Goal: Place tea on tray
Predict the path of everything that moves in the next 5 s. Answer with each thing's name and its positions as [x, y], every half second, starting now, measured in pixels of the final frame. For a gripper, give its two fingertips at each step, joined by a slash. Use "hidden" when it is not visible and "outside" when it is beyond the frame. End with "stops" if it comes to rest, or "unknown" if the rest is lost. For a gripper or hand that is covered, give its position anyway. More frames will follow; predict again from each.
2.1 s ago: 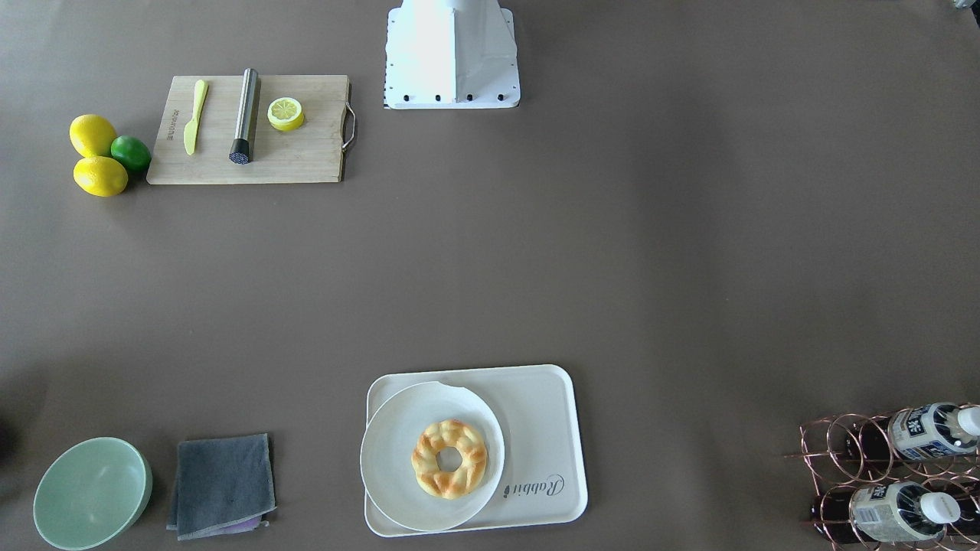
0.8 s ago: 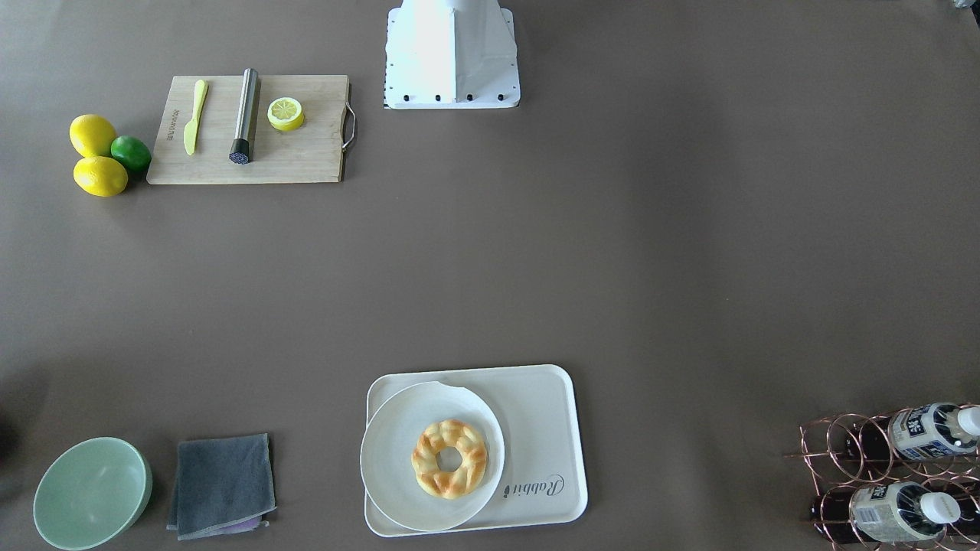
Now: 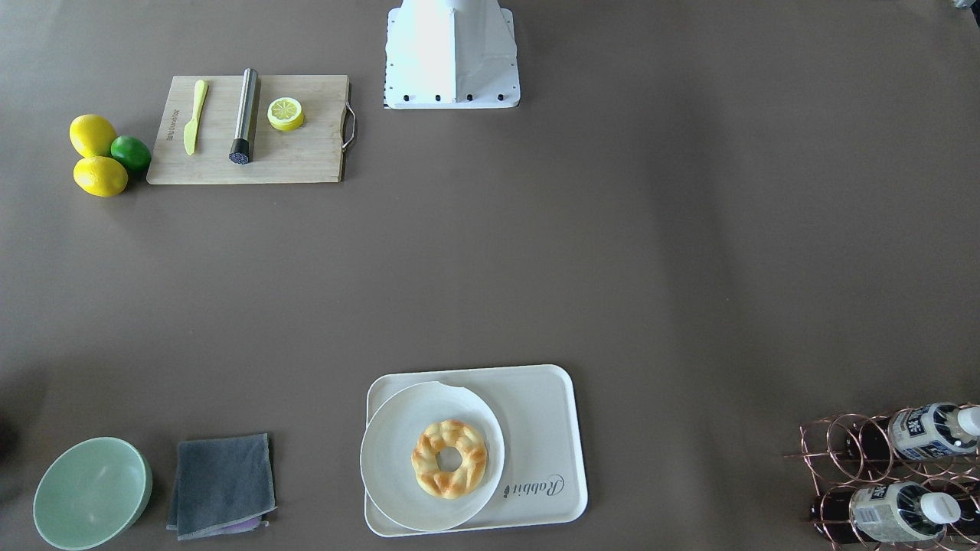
tea bottle with white cap: [917, 433] [917, 433] [917, 433] [917, 433] [917, 433] [917, 433] [917, 433] [917, 433] [941, 436] [970, 440] [911, 386]
robot's left gripper: outside outside outside outside/[960, 337] outside outside/[930, 436] outside/[930, 430] outside/[941, 429] outside/[959, 433] outside outside

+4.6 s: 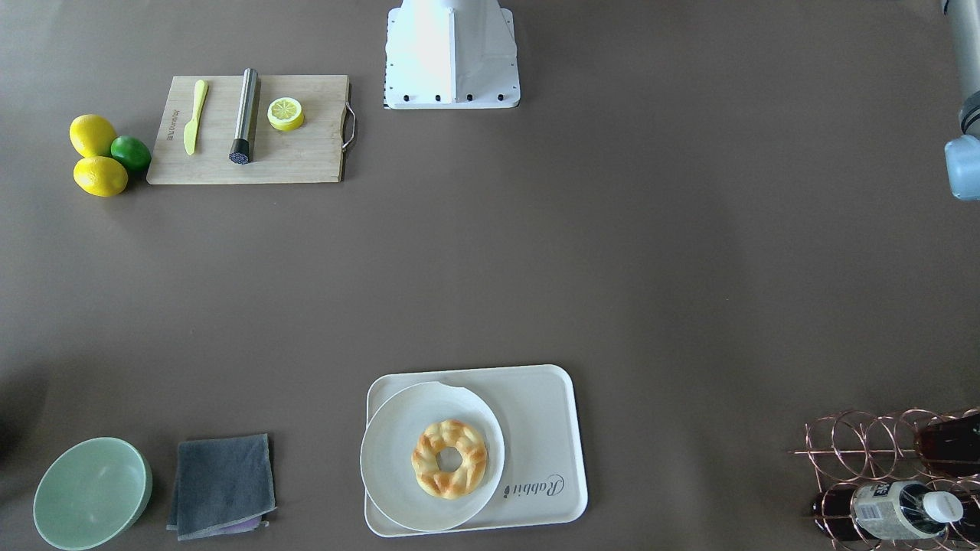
tea bottle with white cap: [977, 441] [887, 366] [797, 292] [693, 269] [586, 252] [479, 236] [471, 231] [465, 226] stops
robot's left gripper: outside outside [878, 271]/[849, 259] [634, 241]/[610, 227] [490, 205]/[471, 194] [479, 204]/[461, 194] [470, 196]/[452, 186] [465, 192]/[447, 181] [473, 194]/[442, 173] [502, 190]/[449, 158] [664, 237]/[606, 213]
robot's right gripper: outside outside outside outside outside outside outside outside outside outside [40, 213]/outside

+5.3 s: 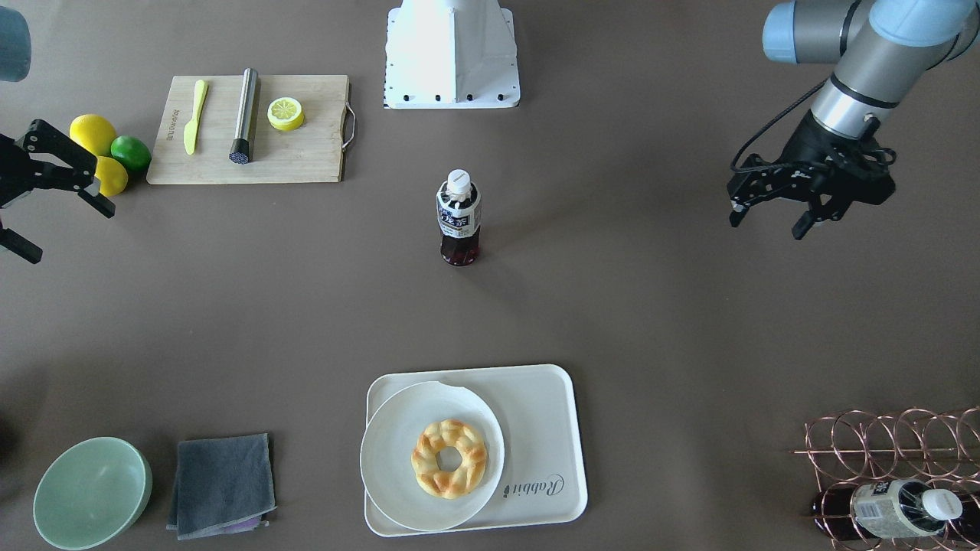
tea bottle with white cap: [459, 222] [459, 222] [459, 222] [459, 222] [459, 222] [459, 222] [460, 221] [461, 221] [474, 235] [514, 281] [554, 327]
robot's left gripper: [788, 238]/[729, 225] outside/[920, 208] outside/[978, 188] outside outside outside outside outside outside outside outside
robot's right gripper: [109, 214]/[42, 255] [285, 193]/[224, 241] [429, 154]/[379, 198] [470, 136]/[426, 175] [481, 148]/[436, 185] [487, 162]/[442, 195] [481, 172]/[439, 202] [479, 176]/[444, 202] [478, 184]/[461, 197] [506, 200]/[485, 213] [577, 294]/[552, 306]

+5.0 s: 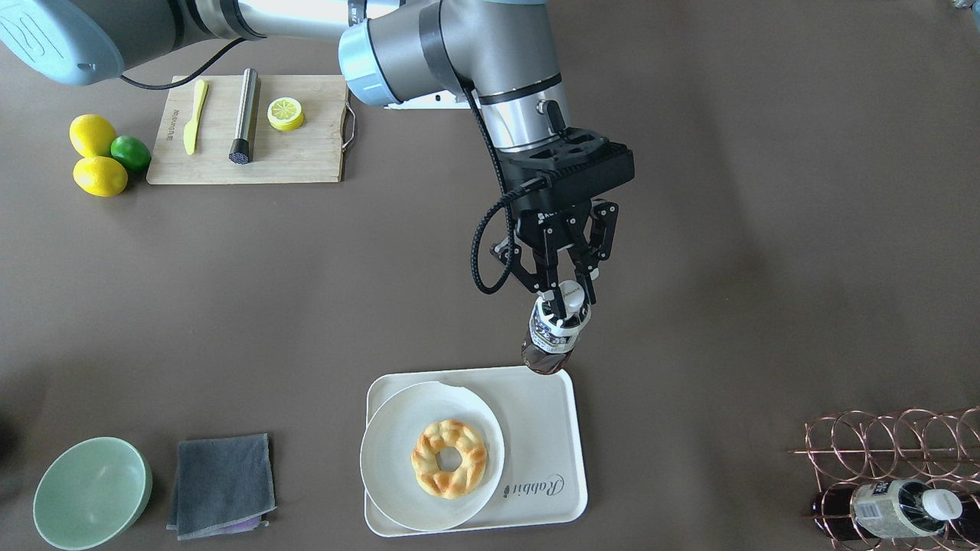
tea bottle with white cap: [556, 329] [554, 366] [552, 403] [546, 408] stops
robot's right gripper: [581, 300]/[556, 311] [598, 368]/[574, 380] [584, 389]/[560, 400] [570, 393]/[547, 404] [566, 393]/[541, 404] [596, 369]/[533, 400] [492, 346]/[421, 379] [281, 318]/[206, 327] [31, 250]/outside outside outside

